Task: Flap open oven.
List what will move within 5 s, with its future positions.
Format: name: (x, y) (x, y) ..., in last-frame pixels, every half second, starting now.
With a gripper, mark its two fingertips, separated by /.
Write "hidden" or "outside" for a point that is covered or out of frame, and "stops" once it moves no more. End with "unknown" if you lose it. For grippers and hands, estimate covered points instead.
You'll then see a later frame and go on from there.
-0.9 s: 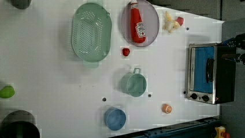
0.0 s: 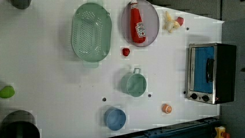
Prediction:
blue oven door with black handle: (204, 70) (204, 70) (204, 70) (204, 70) (204, 70) (204, 70) (204, 70) (204, 70) (203, 70) (198, 70) (186, 69)
robot gripper: (241, 70)/(244, 69) (233, 79)/(231, 76) (230, 80)/(230, 78) (236, 75)/(236, 73) (228, 74)/(228, 72) (221, 73)/(221, 71) (213, 72)/(213, 71) (211, 73)/(211, 72) (206, 71)/(206, 70) (196, 69)/(196, 68) (181, 71)/(181, 69)

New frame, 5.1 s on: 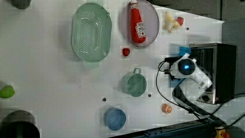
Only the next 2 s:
robot gripper: (177, 71)/(177, 69) (176, 71)/(176, 69) (177, 66)/(177, 64) (192, 64)/(192, 61) (202, 69)/(202, 66)

